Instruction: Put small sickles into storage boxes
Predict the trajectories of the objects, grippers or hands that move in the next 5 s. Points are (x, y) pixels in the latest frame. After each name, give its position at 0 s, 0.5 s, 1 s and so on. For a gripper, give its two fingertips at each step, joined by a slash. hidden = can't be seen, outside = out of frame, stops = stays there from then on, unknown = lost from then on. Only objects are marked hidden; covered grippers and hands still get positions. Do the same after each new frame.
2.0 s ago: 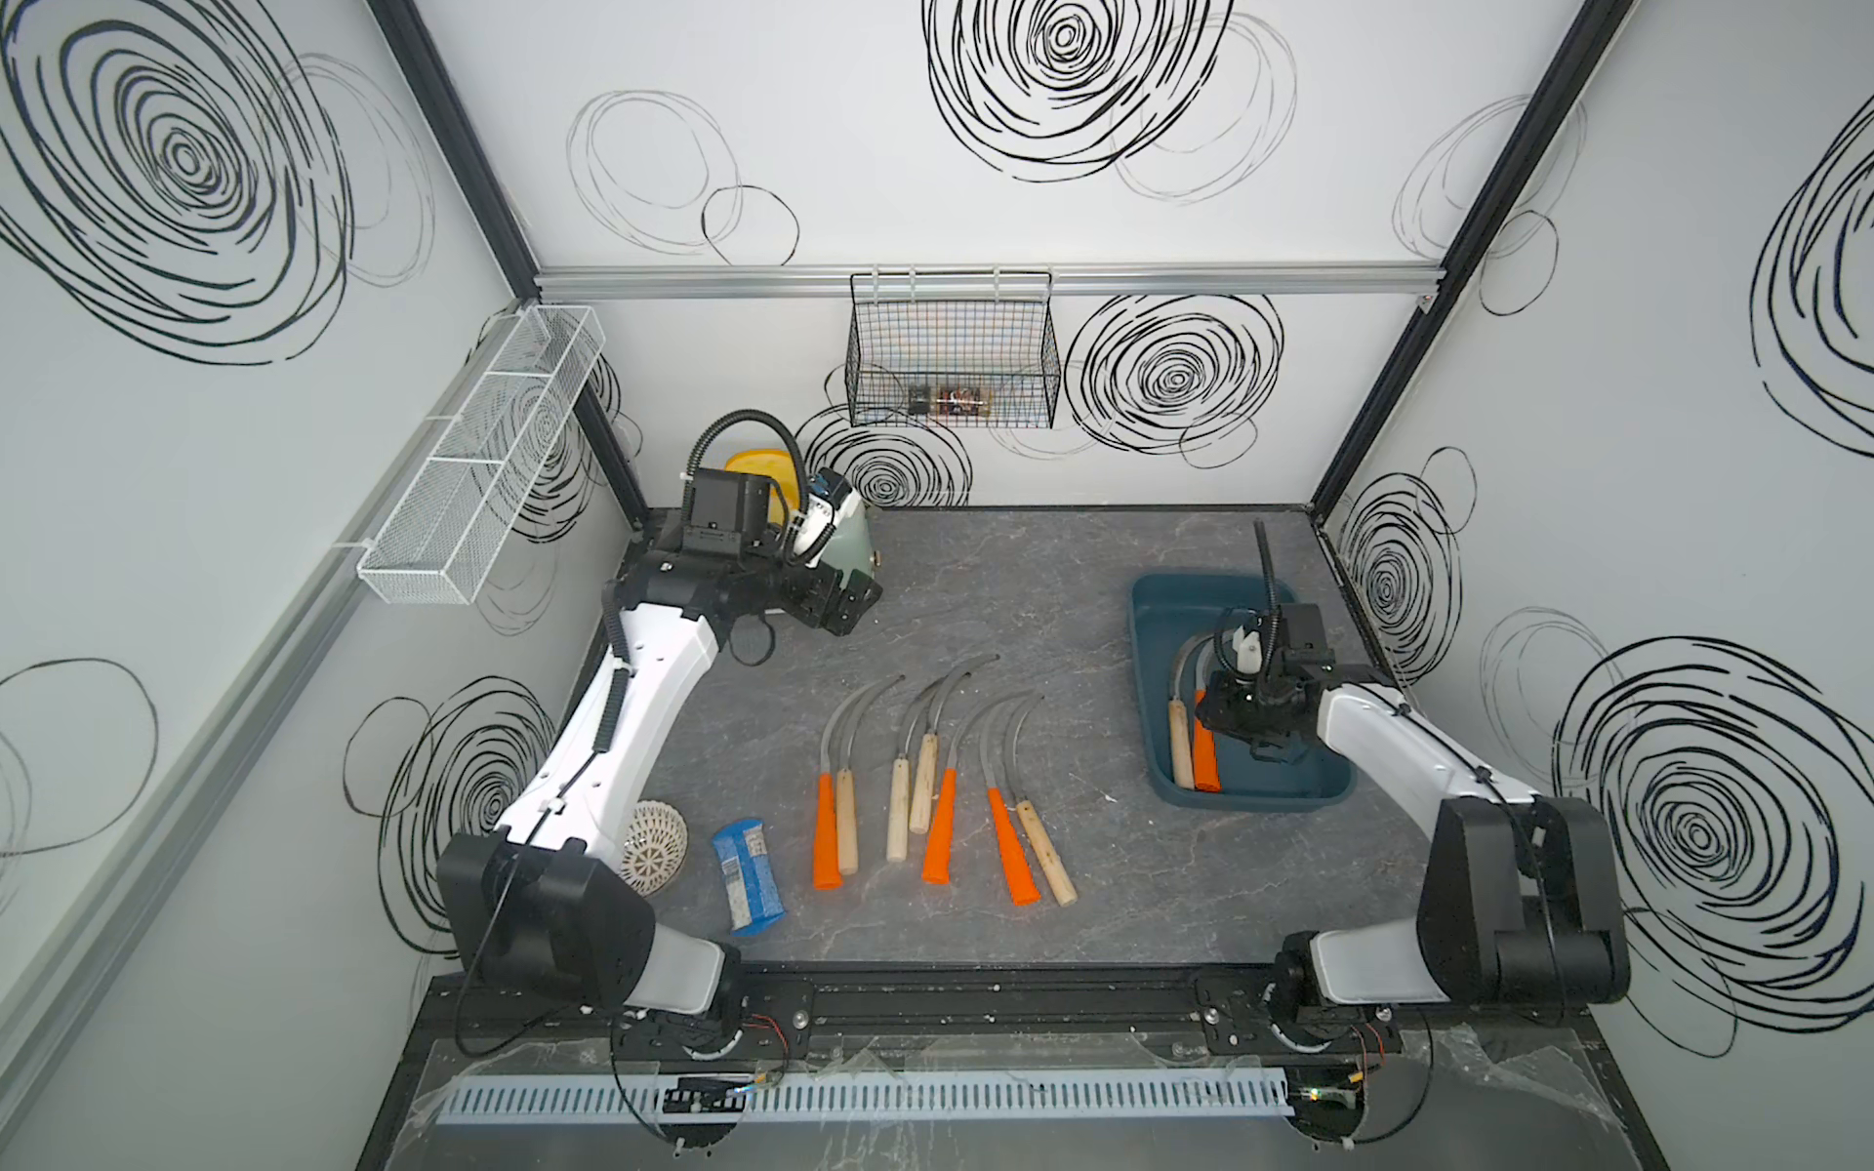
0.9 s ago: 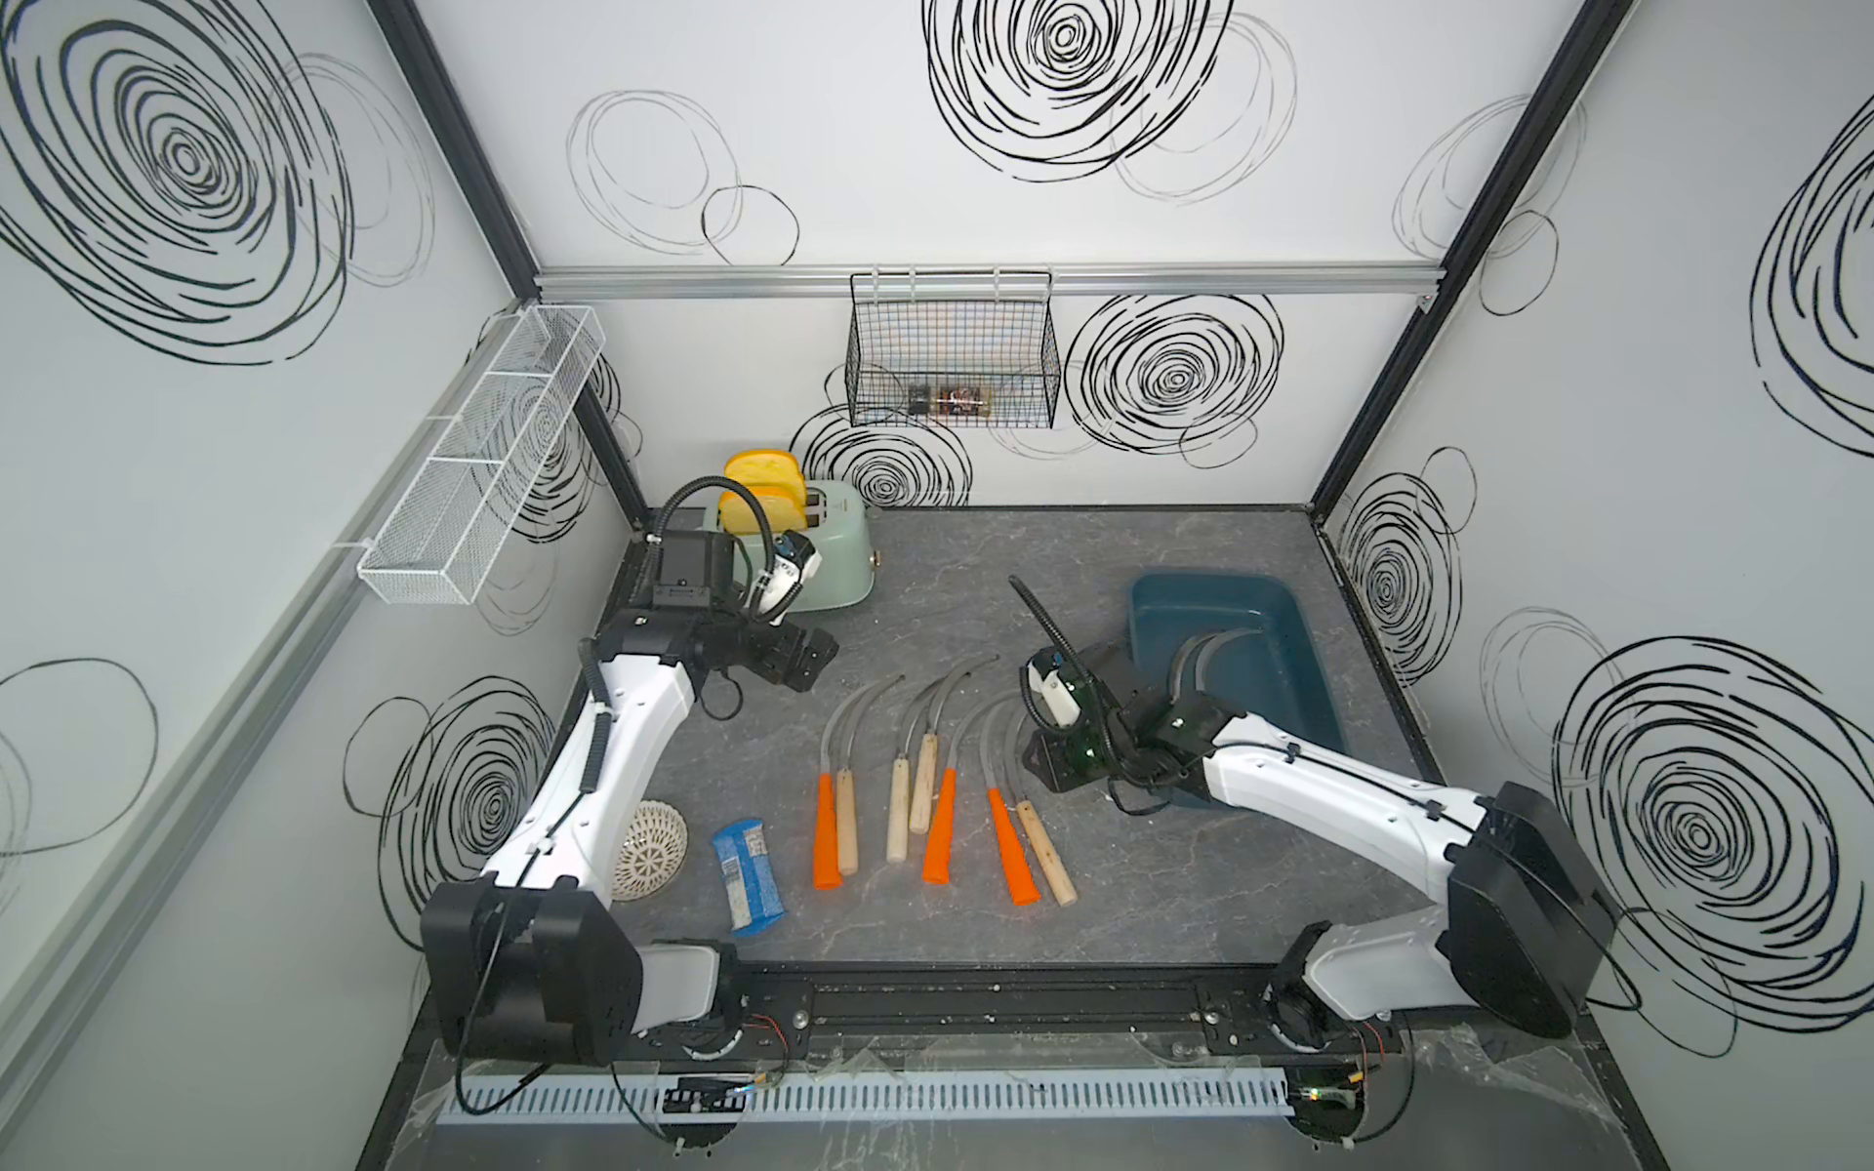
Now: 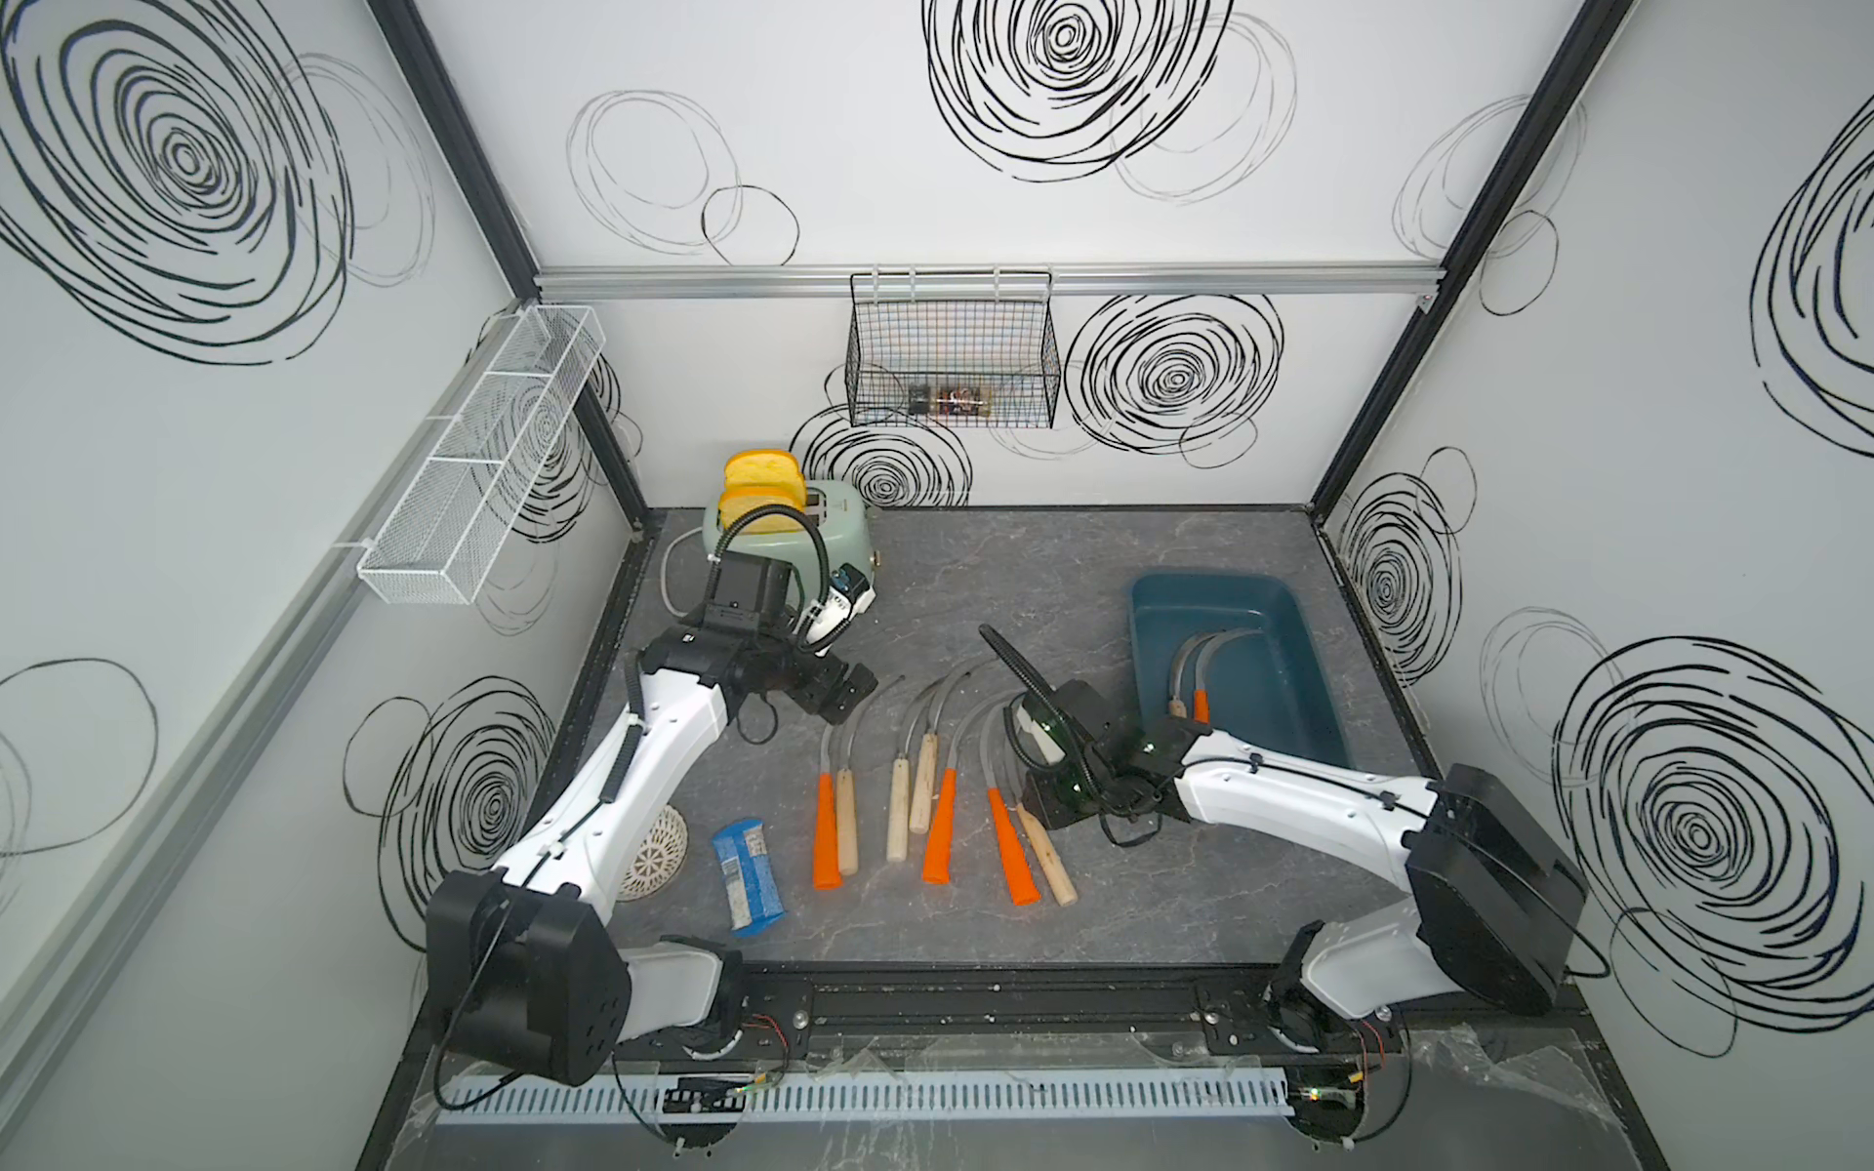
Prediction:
right gripper: (1022, 802)/(1051, 820) (1022, 817)/(1054, 831) (1025, 831)/(1057, 837) (1025, 840)/(1060, 837) stops

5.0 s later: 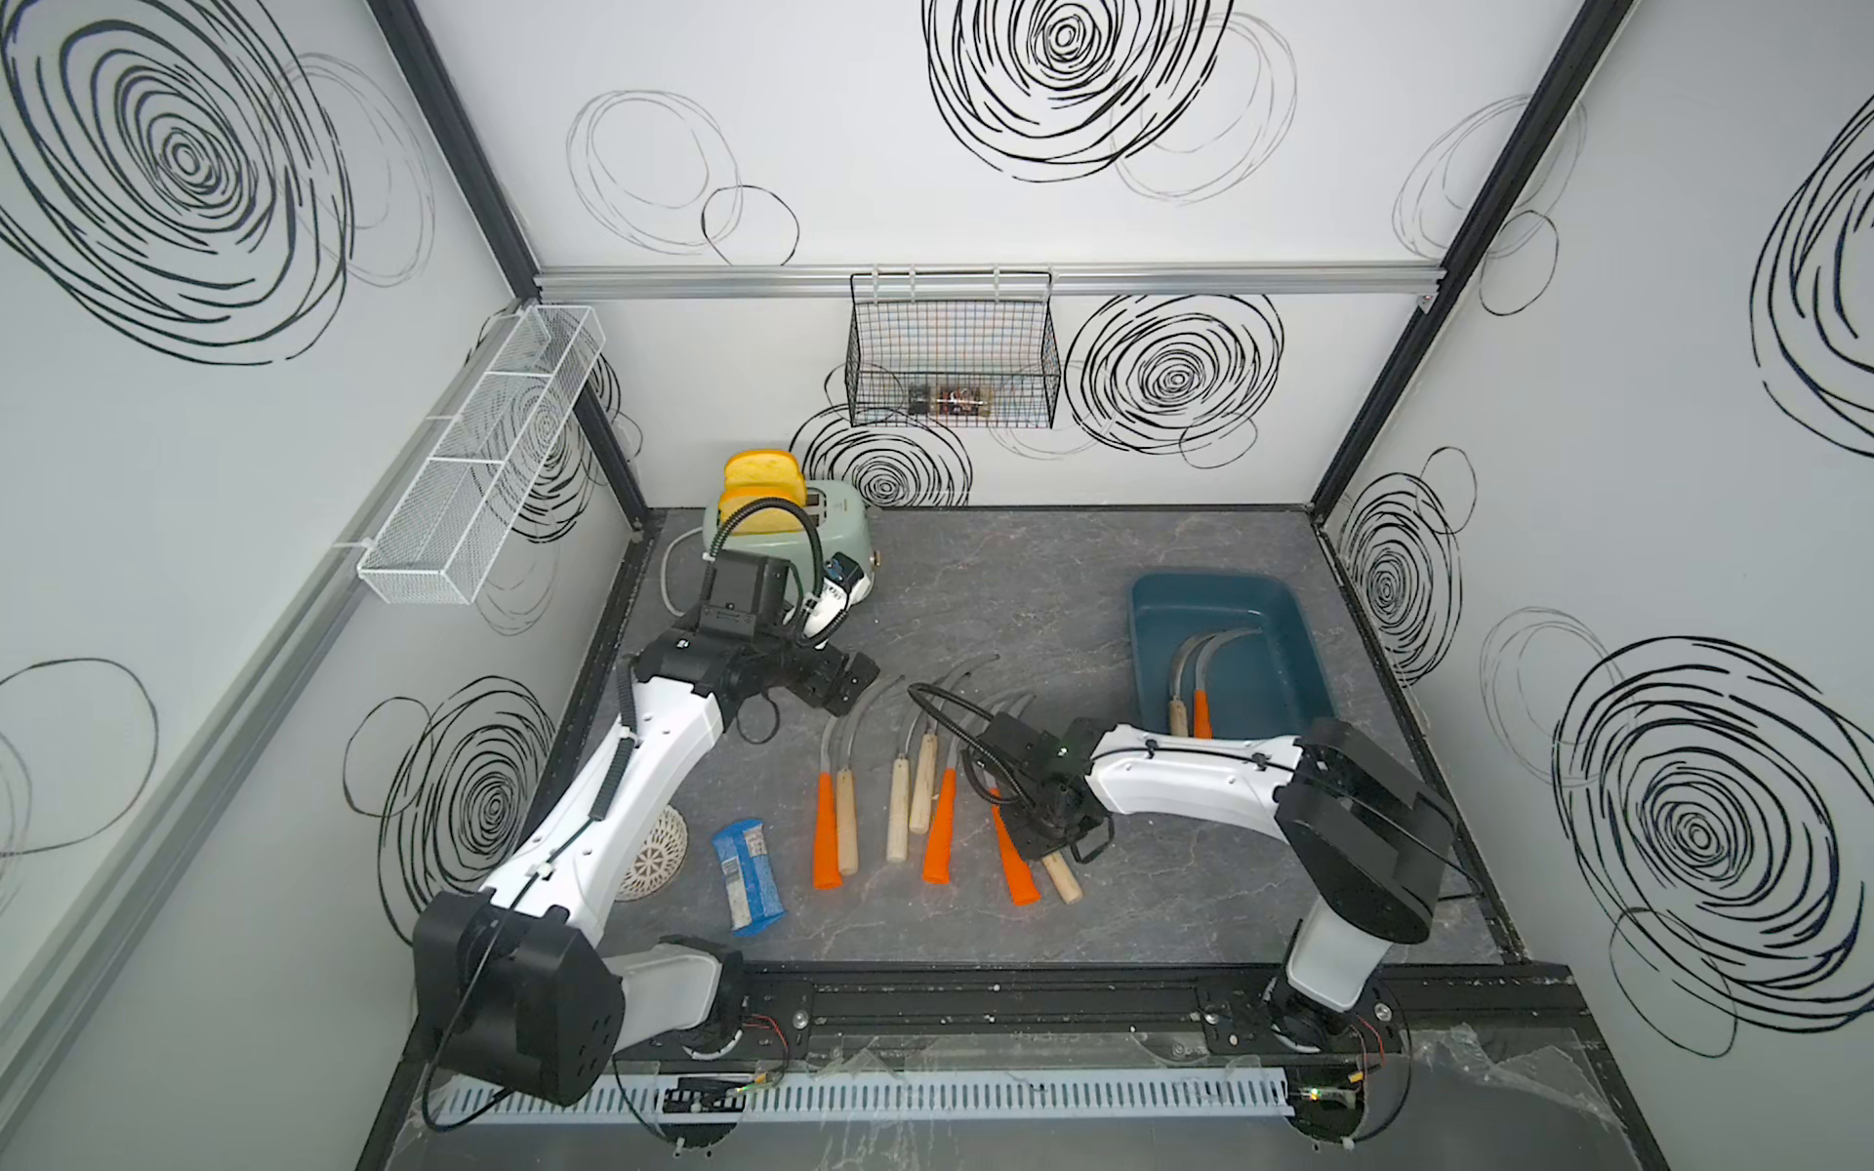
sickle with wooden handle: (1034, 814) (1034, 814) (1045, 808) (1054, 793) (1073, 743) (1126, 694) (1188, 666) (1215, 662) (1221, 673) (1218, 694) (1218, 708)
right gripper: (1037, 849)/(1057, 840) (1037, 849)/(1057, 840) (1045, 843)/(1069, 834) (1051, 828)/(1078, 820) (1068, 774)/(1094, 770) (1118, 720)/(1144, 720) (1176, 691)/(1203, 694) (1203, 685)/(1230, 688) (1209, 700)/(1233, 703) (1206, 717)/(1230, 720) (1206, 732)/(1230, 735)

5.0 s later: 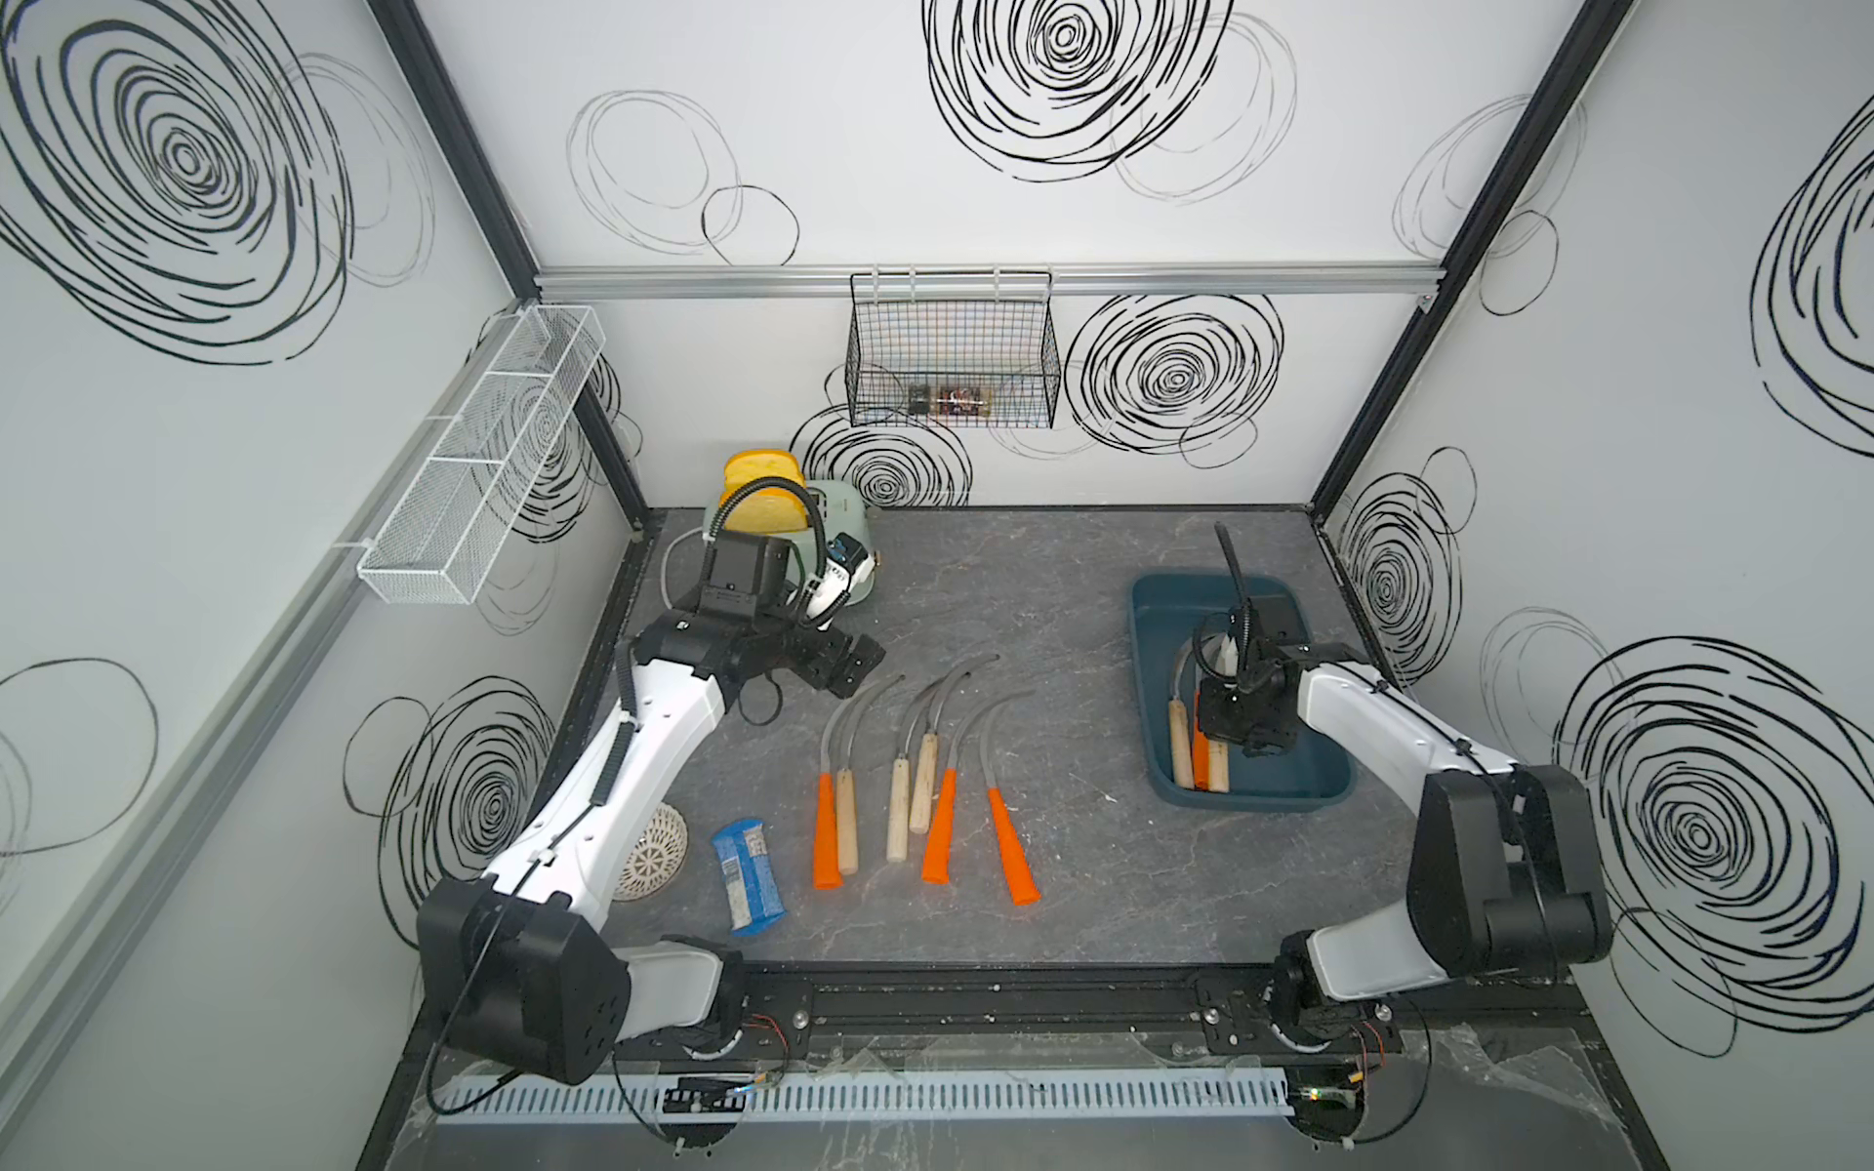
left gripper: (884, 650)/(849, 697) (884, 650)/(849, 697) (884, 650)/(849, 697) (885, 649)/(849, 696) (886, 647)/(851, 694) (887, 645)/(852, 692) (885, 644)/(852, 691) (884, 652)/(852, 698) (887, 688)/(855, 730) stops
right gripper: (1206, 732)/(1230, 735) (1205, 736)/(1232, 739) (1204, 740)/(1234, 743) (1204, 740)/(1236, 743) (1208, 721)/(1240, 726) (1211, 703)/(1243, 708) (1145, 699)/(1175, 709) (1087, 757)/(1116, 772) (1063, 792)/(1092, 810) (1040, 809)/(1069, 827) (1021, 823)/(1051, 836)

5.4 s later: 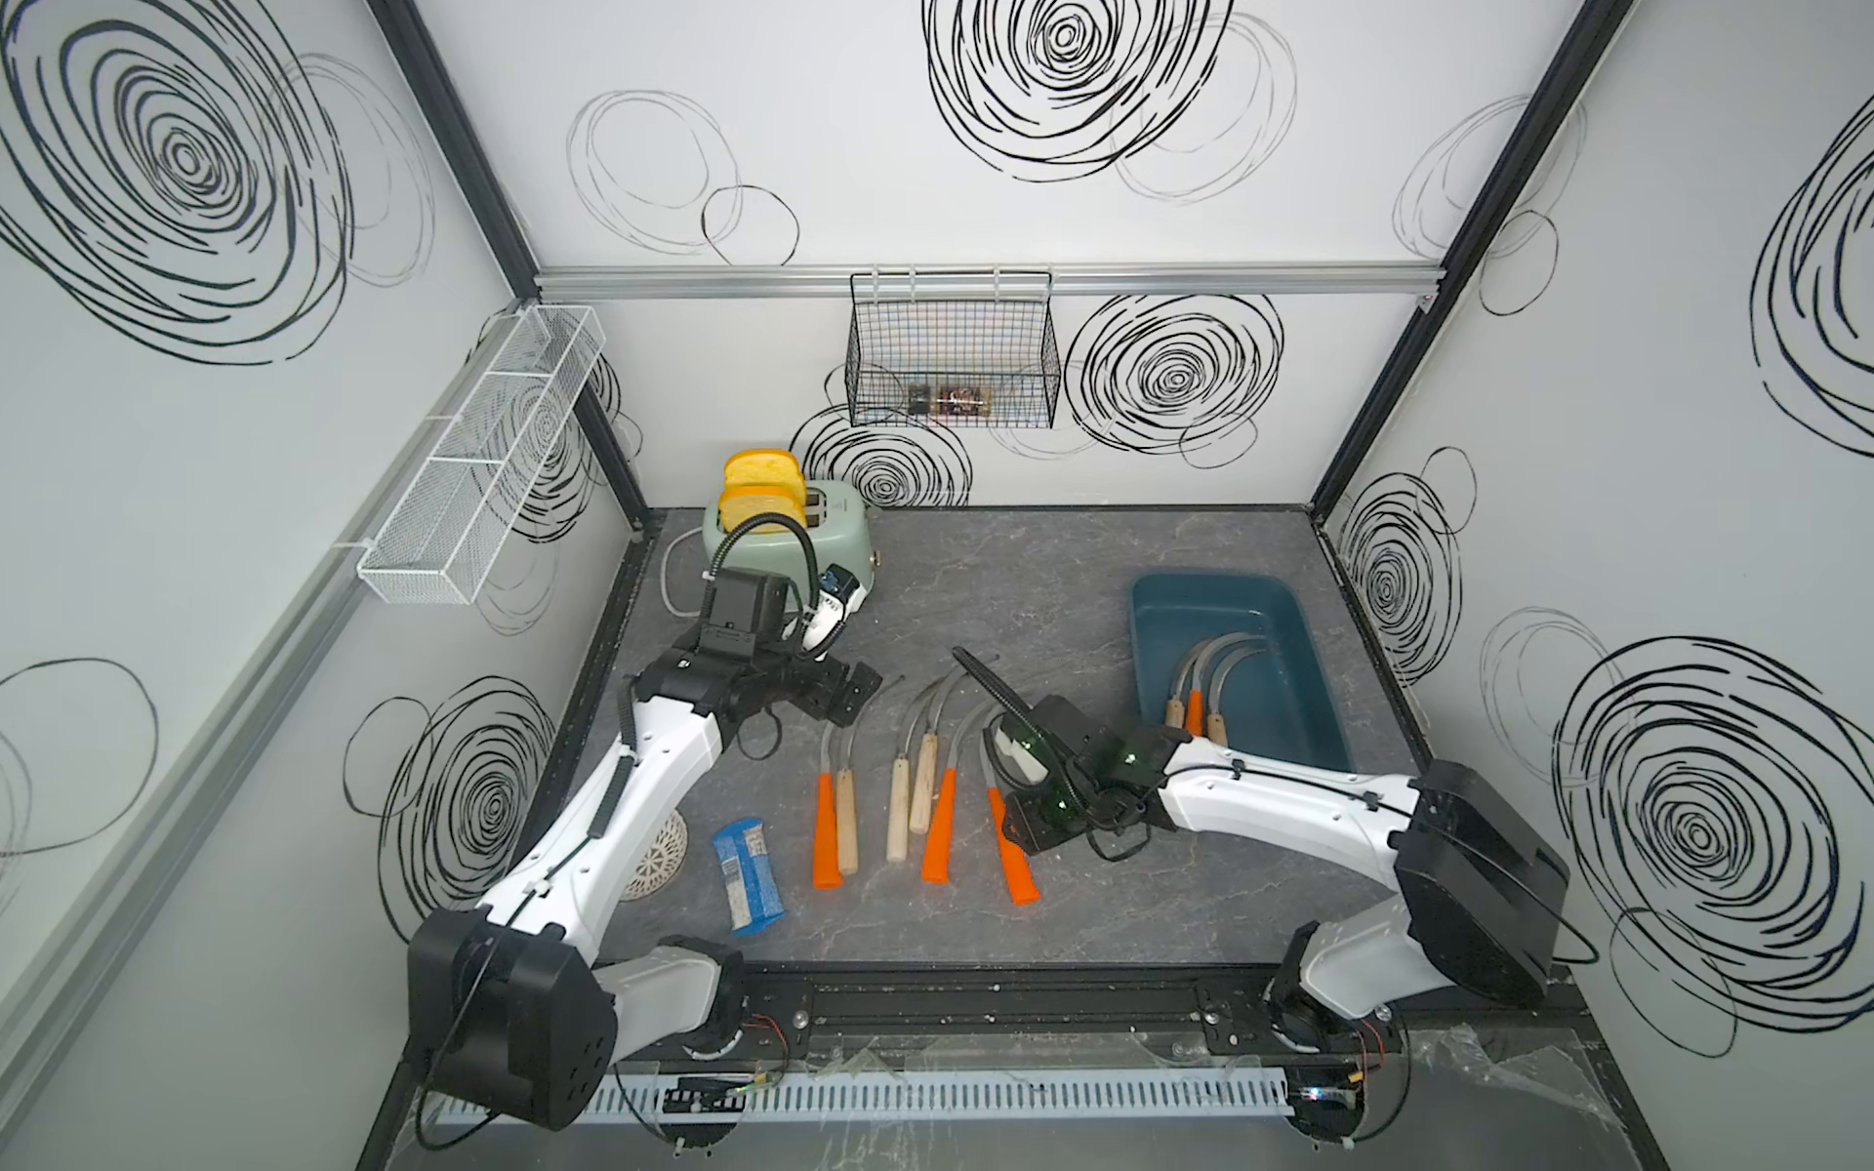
right gripper: (1007, 834)/(1037, 843) (998, 846)/(1031, 852) (998, 858)/(1031, 855) (999, 868)/(1031, 858) (1002, 872)/(1033, 860) (1005, 875)/(1034, 861) stops

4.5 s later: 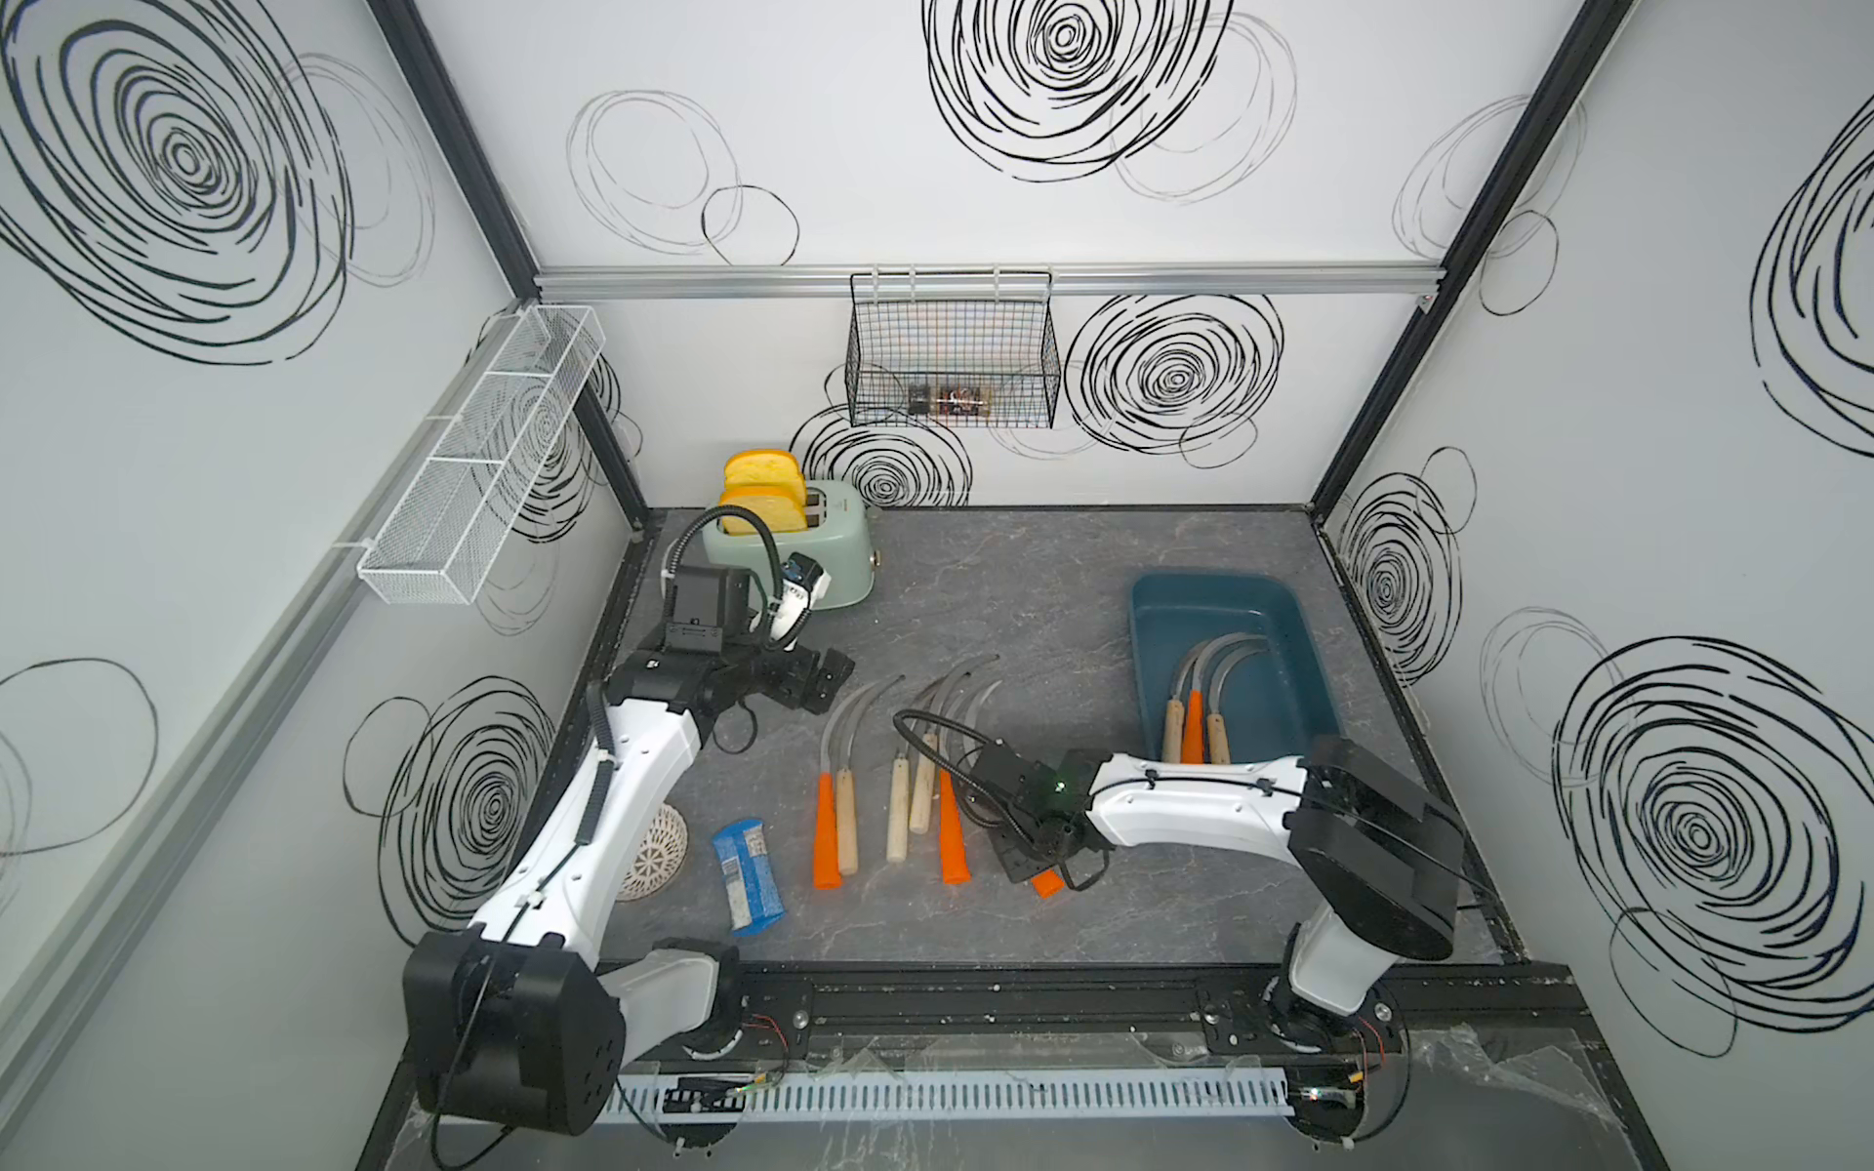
sickle with orange handle: (998, 805) (1001, 799) (1019, 797) (1036, 794) (1042, 786) (1044, 776) (1060, 747) (1121, 691) (1173, 674) (1197, 675) (1200, 681)
left gripper: (855, 662)/(823, 711) (855, 659)/(823, 708) (856, 657)/(824, 707) (858, 656)/(825, 706) (858, 655)/(826, 704) (858, 653)/(826, 703) (861, 650)/(829, 697) (861, 629)/(829, 676) stops
right gripper: (1016, 872)/(1043, 858) (1019, 869)/(1045, 855) (1036, 868)/(1063, 853) (1054, 867)/(1080, 852) (1059, 859)/(1086, 843) (1062, 849)/(1088, 832) (1072, 817)/(1098, 802) (1127, 764)/(1154, 752) (1171, 732)/(1198, 728) (1189, 724)/(1216, 728) (1189, 723)/(1216, 729)

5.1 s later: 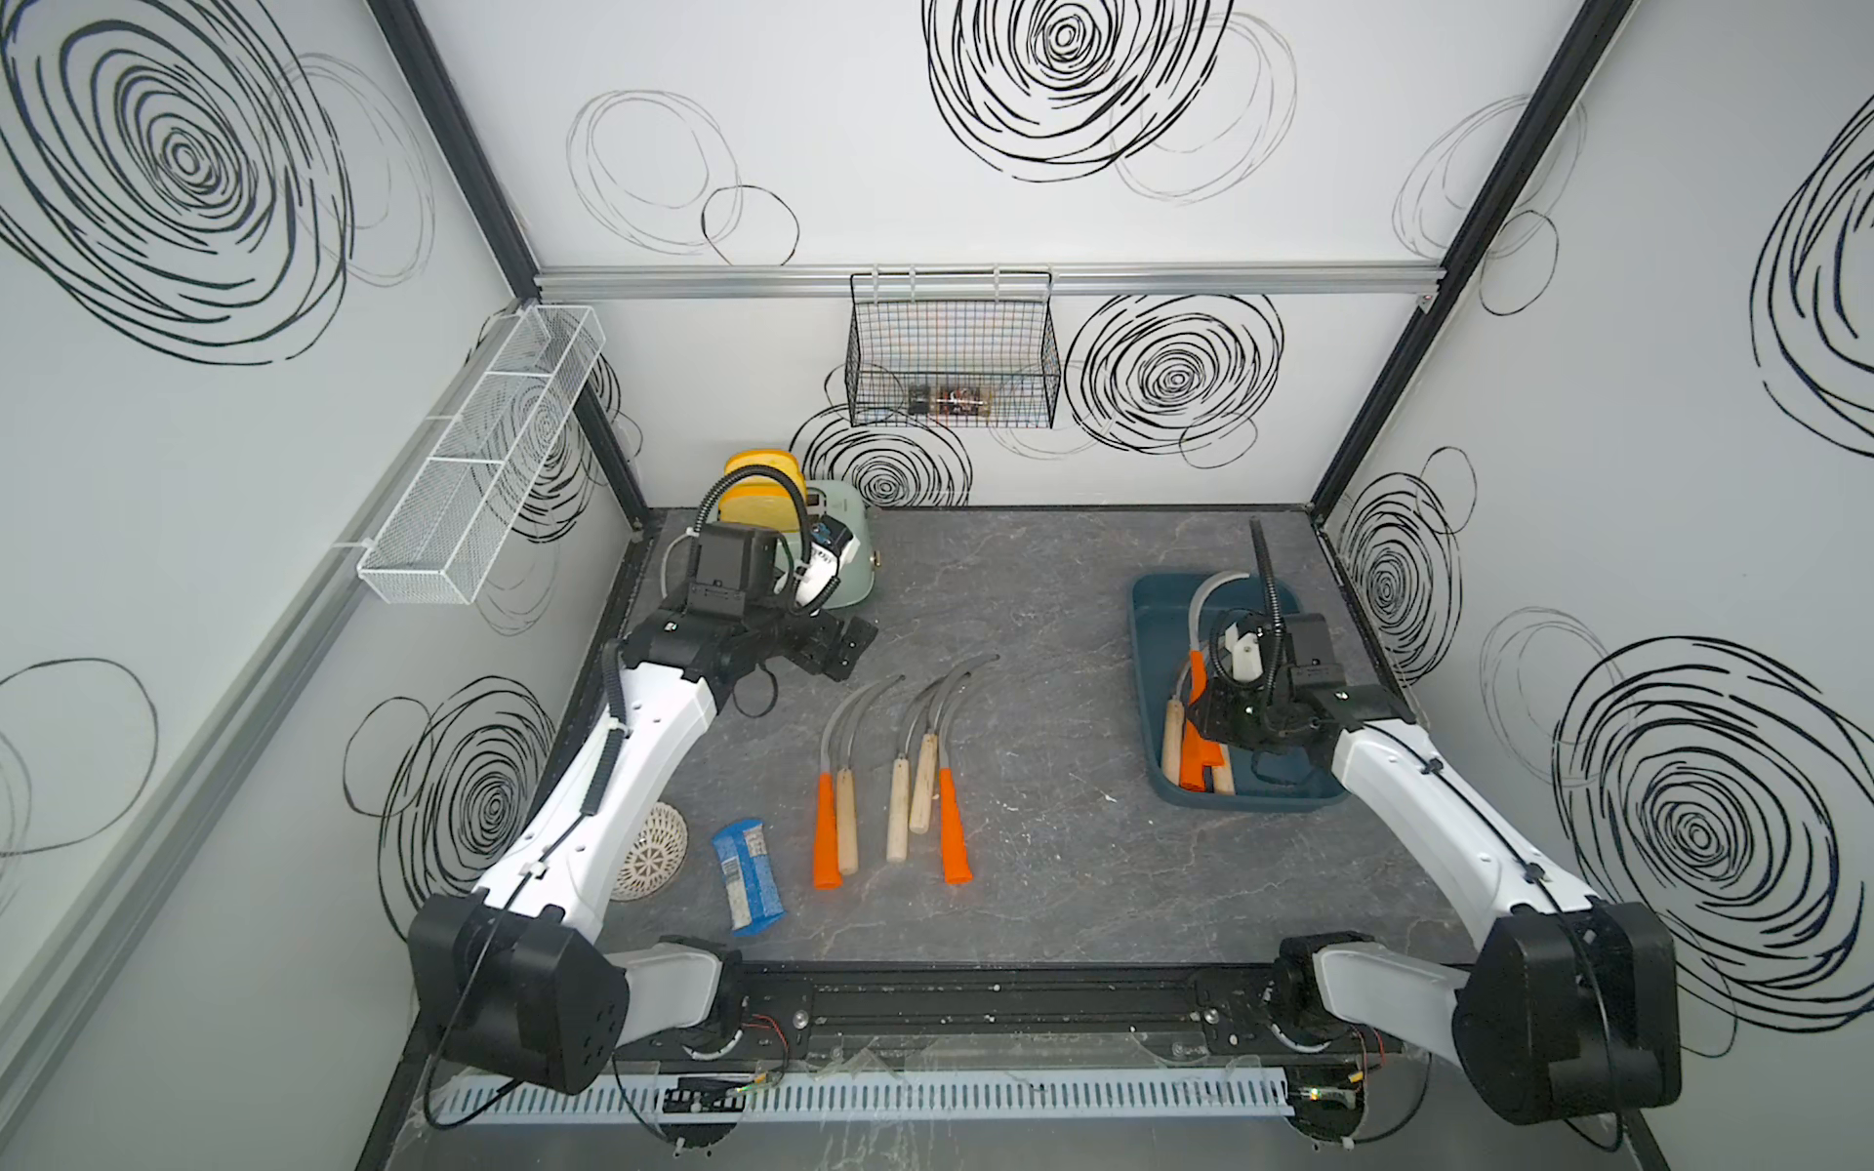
sickle with orange handle: (1200, 682) (1196, 690) (1188, 698) (1183, 706) (1181, 707) (1180, 708) (1178, 711) (1175, 711) stops
right gripper: (1189, 723)/(1215, 729) (1182, 724)/(1208, 730) (1176, 730)/(1203, 736) (1171, 735)/(1198, 741) (1170, 735)/(1196, 741) (1168, 735)/(1195, 741) (1166, 735)/(1197, 741) (1167, 731)/(1199, 739) (1170, 727)/(1202, 736) (1150, 721)/(1181, 732) (1086, 713)/(1116, 734)

